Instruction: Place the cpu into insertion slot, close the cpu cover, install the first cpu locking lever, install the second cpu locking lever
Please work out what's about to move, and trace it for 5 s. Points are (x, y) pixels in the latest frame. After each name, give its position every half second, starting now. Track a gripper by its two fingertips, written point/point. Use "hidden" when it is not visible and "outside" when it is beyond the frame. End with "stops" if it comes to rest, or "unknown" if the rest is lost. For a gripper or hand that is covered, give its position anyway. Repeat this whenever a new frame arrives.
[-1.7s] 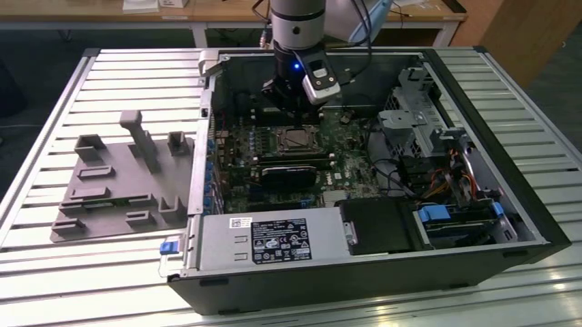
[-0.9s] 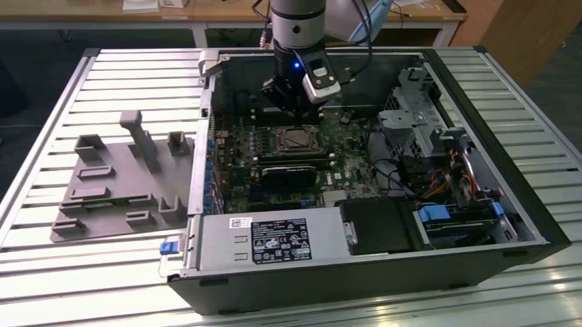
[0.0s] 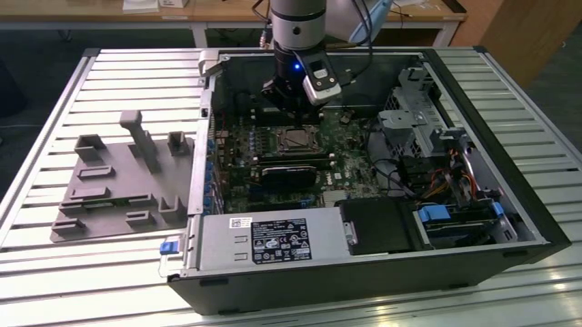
gripper: (299, 130)/(299, 130) (299, 133)/(299, 133) (300, 136)/(300, 136) (300, 138)/(300, 138) (301, 139)/(301, 139) (301, 142)/(301, 142) (301, 144)/(301, 144) (301, 147)/(301, 147) stops

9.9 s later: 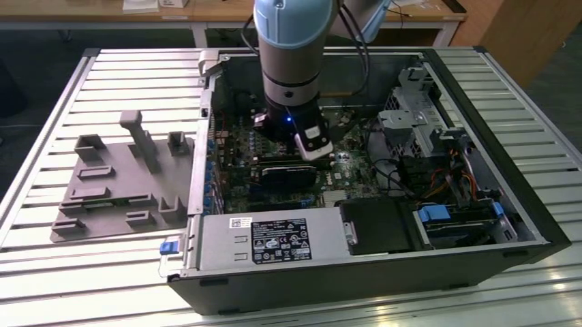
gripper: (292, 154)/(291, 154) (289, 154)/(289, 154) (288, 154)/(288, 154) (288, 156)/(288, 156) (287, 156)/(286, 156) (284, 156)/(284, 155) (282, 154)/(282, 154) (280, 154)/(280, 154) stops

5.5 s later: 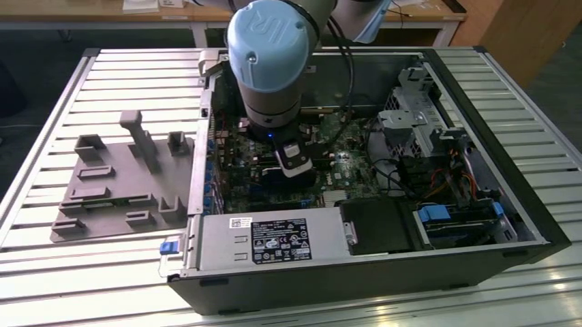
gripper: (277, 151)/(277, 151) (277, 147)/(277, 147) (278, 142)/(278, 142) (278, 139)/(278, 139) (279, 137)/(278, 137) (279, 139)/(279, 139) (280, 140)/(280, 140) (283, 142)/(283, 142) (286, 142)/(286, 142) (290, 142)/(290, 142) (293, 142)/(293, 142)

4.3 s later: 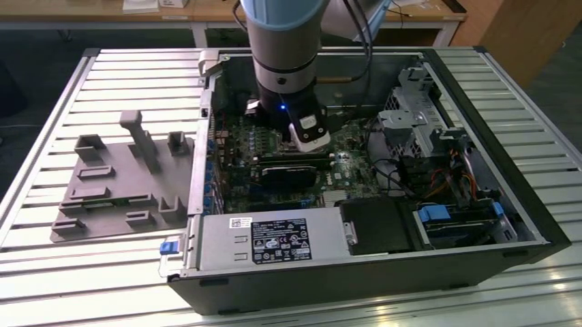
gripper: (288, 142)/(288, 142) (292, 142)/(292, 142) (293, 143)/(293, 143) (294, 145)/(294, 145) (294, 147)/(294, 147) (292, 150)/(292, 150) (289, 151)/(288, 151) (287, 153)/(287, 153) (284, 153)/(284, 153) stops

